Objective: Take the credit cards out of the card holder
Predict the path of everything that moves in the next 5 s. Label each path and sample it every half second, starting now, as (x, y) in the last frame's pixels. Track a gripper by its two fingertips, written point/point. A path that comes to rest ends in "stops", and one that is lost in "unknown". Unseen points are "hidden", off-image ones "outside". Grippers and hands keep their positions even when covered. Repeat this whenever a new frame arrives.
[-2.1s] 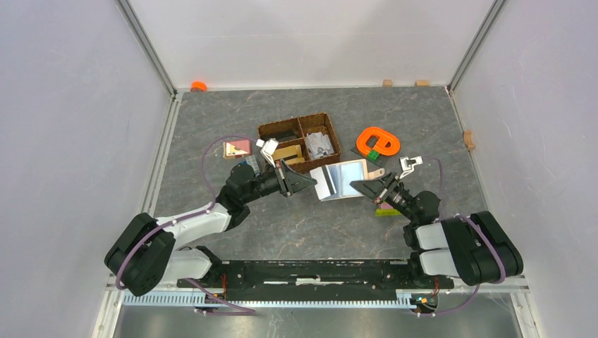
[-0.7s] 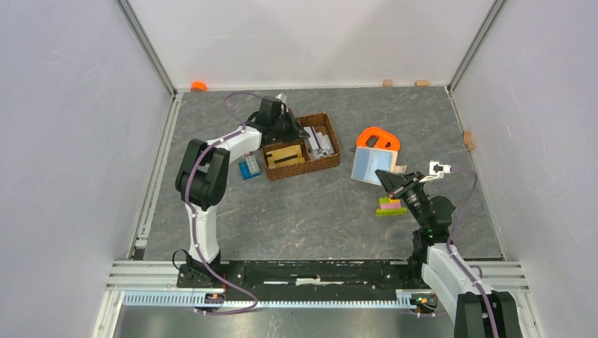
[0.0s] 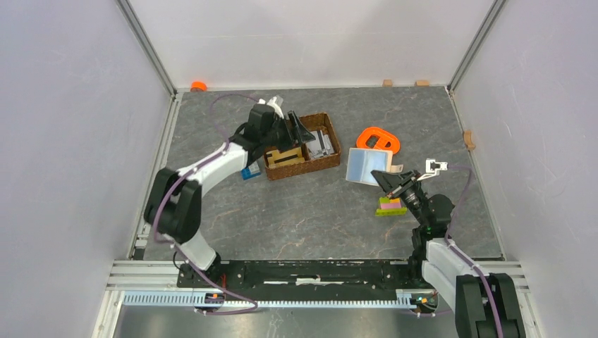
beige card holder: (369, 167) (358, 169) (341, 180) (339, 180) (333, 176) (330, 178) (326, 181) (321, 186) (324, 183) (321, 190) (318, 190)
robot's left gripper: (302, 144)/(314, 138) (304, 181)/(319, 183) (314, 174)/(324, 179) (326, 182)/(328, 183) (325, 178)/(325, 178) (322, 182)/(322, 182) (318, 184)/(318, 184) (323, 186)/(323, 186) (316, 185)/(322, 183) (305, 181)/(315, 180) (300, 177)/(307, 177)
robot's right gripper: (374, 171)/(374, 171) (366, 172)/(366, 172) (351, 180)/(351, 180) (350, 181)/(350, 181) (343, 177)/(343, 177) (339, 180)/(343, 178) (341, 180)/(341, 180) (325, 187)/(325, 187) (335, 179)/(335, 179) (327, 188)/(336, 184) (310, 198)/(324, 187)

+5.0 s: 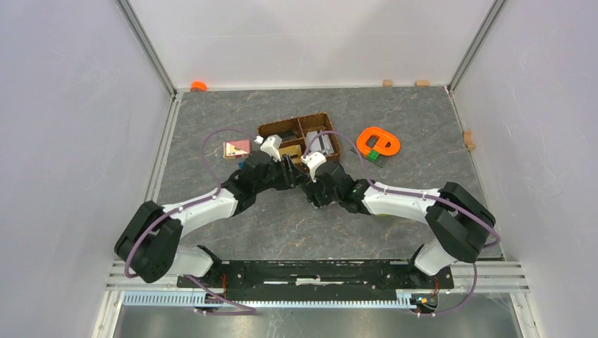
robot's left gripper: (300, 178)/(307, 177) (310, 181)/(314, 181) (309, 187)/(310, 186) (310, 187)/(311, 187) (309, 188)/(310, 188) (309, 188)/(309, 188) (303, 177)/(305, 177) (262, 164)/(285, 166) (233, 165)/(258, 166) (222, 165)/(247, 165) (213, 163)/(237, 162)
robot's right gripper: (310, 198)/(324, 187) (315, 194)/(322, 189) (326, 192)/(326, 192) (328, 184)/(328, 184) (327, 178)/(327, 178) (331, 189)/(331, 189) (343, 177)/(344, 177) (381, 170)/(409, 173) (399, 172)/(428, 175) (400, 165)/(428, 165) (407, 162)/(435, 166)

